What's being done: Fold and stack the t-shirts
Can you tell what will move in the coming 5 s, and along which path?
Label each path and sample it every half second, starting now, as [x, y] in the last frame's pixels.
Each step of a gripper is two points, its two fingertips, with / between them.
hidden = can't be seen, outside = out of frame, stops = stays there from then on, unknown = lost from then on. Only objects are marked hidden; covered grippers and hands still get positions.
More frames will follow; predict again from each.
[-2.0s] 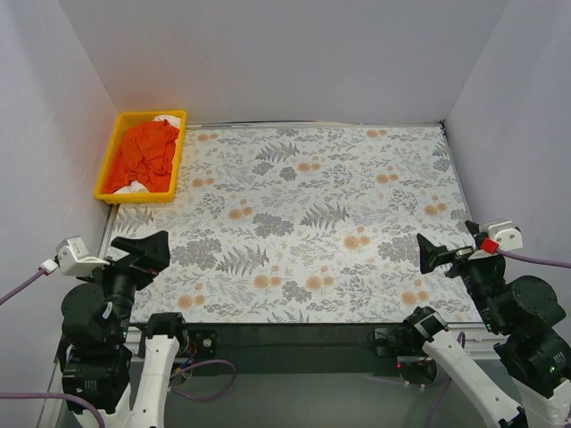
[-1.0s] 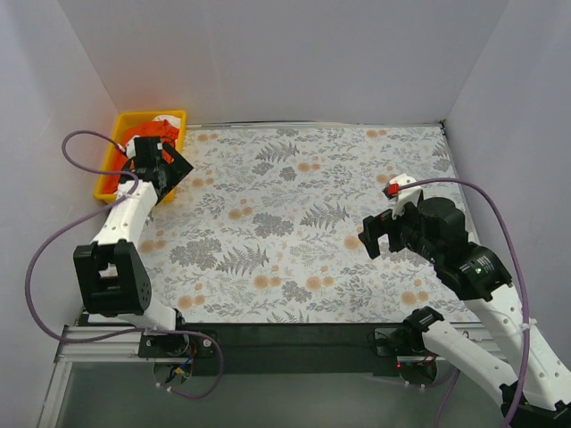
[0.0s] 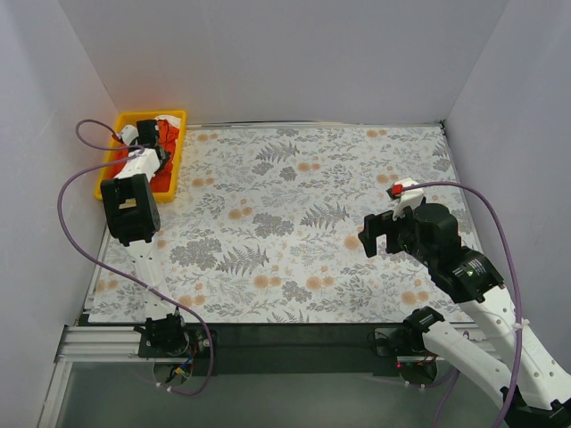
orange t-shirt: [144, 156] [145, 155] [234, 130] [346, 132] [304, 196] [295, 209] [295, 210] [295, 210] [296, 209] [299, 210] [294, 224]
robot's left gripper: [158, 166]/[161, 162] [152, 136]/[154, 134] [267, 59]/[269, 58] [279, 79]/[281, 78] [208, 213]/[217, 204] [204, 227]/[223, 212] [213, 244]/[231, 231] [218, 249]/[235, 237] [226, 233]/[235, 226] [229, 204]/[240, 196] [227, 228]/[246, 216]
robot's right gripper: [360, 234]/[391, 221] [363, 232]/[395, 220] [367, 225]/[400, 213] [377, 223]/[411, 211] [365, 226]/[398, 214] [340, 211]/[368, 203] [324, 177]/[339, 176] [315, 178]/[325, 178] [319, 179]/[319, 179] [272, 278]/[273, 276] [303, 236]/[319, 223]

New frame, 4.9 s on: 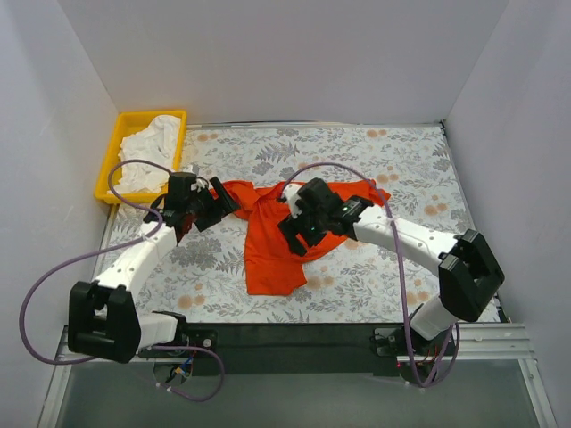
orange t-shirt: [294, 224] [294, 224] [294, 223] [293, 217] [288, 212] stops
robot's left gripper: [222, 220]/[241, 208] [239, 275]/[256, 268] [248, 273]/[257, 269] [237, 230]/[240, 229] [218, 235]/[237, 224] [223, 247]/[236, 241] [207, 261]/[216, 255] [201, 267]/[219, 253] [201, 258]/[223, 248] [216, 248]/[219, 247] [220, 254]/[223, 253]
robot's right gripper: [292, 249]/[306, 235] [361, 201]/[381, 199] [359, 212]/[378, 211] [366, 207]/[385, 208] [361, 211]/[380, 211] [359, 216]/[377, 216] [359, 217]/[377, 217] [358, 216]/[377, 216] [359, 215]/[377, 216] [366, 216]/[385, 217] [382, 207]/[397, 212]

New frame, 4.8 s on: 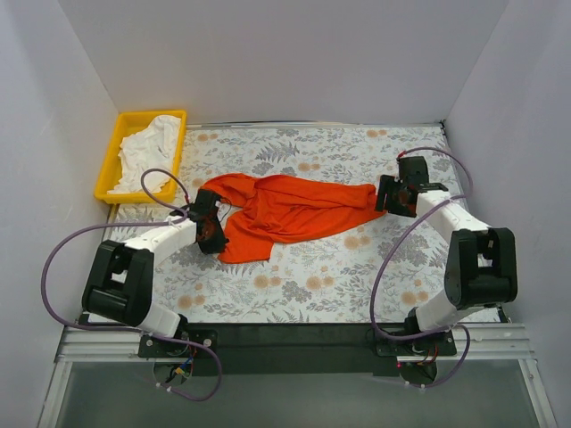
orange t-shirt: [285, 211] [291, 214] [298, 217] [305, 220] [305, 220] [305, 220] [305, 220] [298, 204] [298, 210] [298, 217] [304, 227]
robot's left gripper: [221, 251]/[224, 250] [218, 253]/[221, 252] [216, 250]/[219, 248] [216, 249]/[219, 247] [217, 251]/[220, 249] [219, 252]/[221, 250] [219, 251]/[222, 249] [216, 247]/[219, 245] [194, 145]/[198, 143] [97, 98]/[101, 96] [172, 68]/[177, 67]
robot's right gripper: [379, 209]/[397, 212] [376, 207]/[388, 211] [388, 207]/[388, 207] [393, 228]/[414, 232] [394, 239]/[410, 245] [391, 240]/[406, 247] [387, 243]/[398, 247] [393, 243]/[394, 243] [421, 154]/[421, 154] [474, 140]/[474, 140] [452, 124]/[452, 124]

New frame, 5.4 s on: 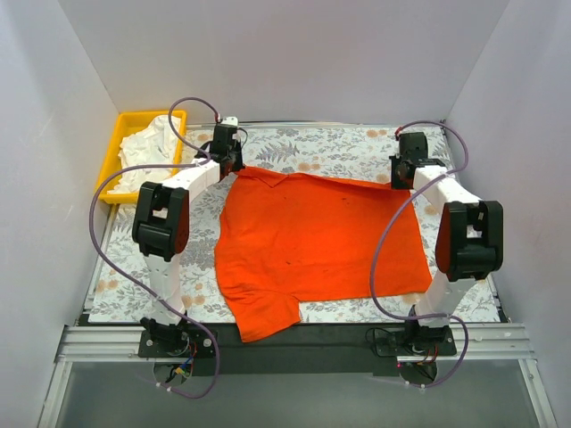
robot's left gripper: [236, 164]/[238, 163] [243, 144]/[246, 143] [241, 173]/[244, 172] [238, 183]/[240, 181] [239, 205]/[241, 203] [233, 235]/[245, 215] [235, 203]/[245, 192] [236, 202]/[247, 191] [239, 200]/[241, 198] [229, 197]/[231, 195] [227, 213]/[229, 210]
robot's right gripper: [400, 186]/[401, 186] [412, 172]/[412, 172] [412, 173]/[412, 173] [416, 180]/[416, 180] [418, 190]/[418, 190] [415, 200]/[415, 200] [413, 200]/[413, 200] [413, 203]/[413, 203] [413, 203]/[413, 203] [416, 203]/[416, 203] [414, 210]/[414, 210]

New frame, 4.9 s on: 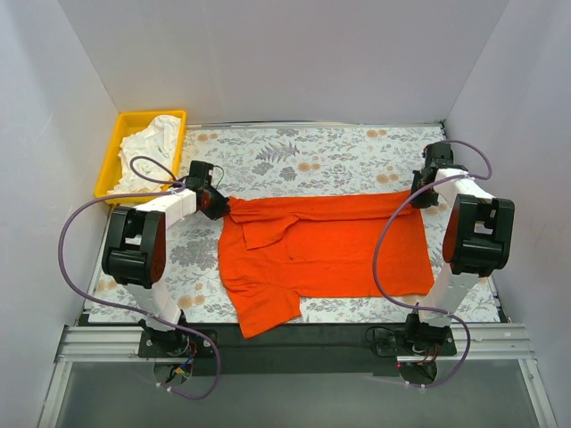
orange t-shirt: [319, 252] [319, 252] [319, 252] [318, 252] [318, 250] [317, 242] stops
robot's left gripper: [227, 213]/[229, 210] [227, 211]/[230, 208] [221, 207]/[235, 193] [227, 202]/[241, 193] [231, 201]/[234, 199] [226, 189]/[228, 187] [209, 182]/[227, 170] [235, 217]/[246, 211] [242, 231]/[252, 225] [246, 229]/[253, 224] [251, 225]/[253, 223]
robot's right gripper: [415, 207]/[415, 207] [415, 218]/[418, 219] [413, 198]/[425, 202] [410, 200]/[420, 203] [414, 203]/[415, 203] [419, 193]/[419, 193] [417, 180]/[431, 185] [351, 181]/[359, 182] [310, 199]/[316, 199] [303, 205]/[309, 205] [299, 210]/[305, 211]

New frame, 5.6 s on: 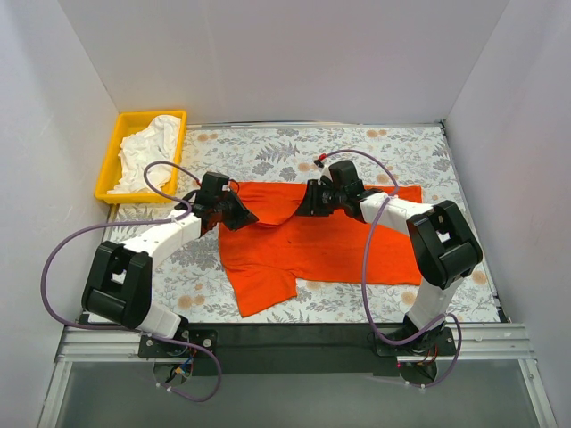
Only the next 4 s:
robot's left gripper: [256, 220]/[259, 218] [258, 231]/[260, 229] [247, 230]/[261, 222] [277, 220]/[294, 224] [274, 219]/[286, 224] [281, 221]/[287, 223] [283, 224]/[291, 227] [285, 225]/[288, 226] [286, 218]/[289, 219]
robot's right gripper: [296, 213]/[301, 213] [296, 213]/[301, 212] [301, 214]/[311, 212] [314, 213]/[332, 209] [316, 215]/[335, 211] [315, 216]/[333, 213] [314, 218]/[331, 214] [311, 217]/[329, 214] [299, 212]/[312, 211]

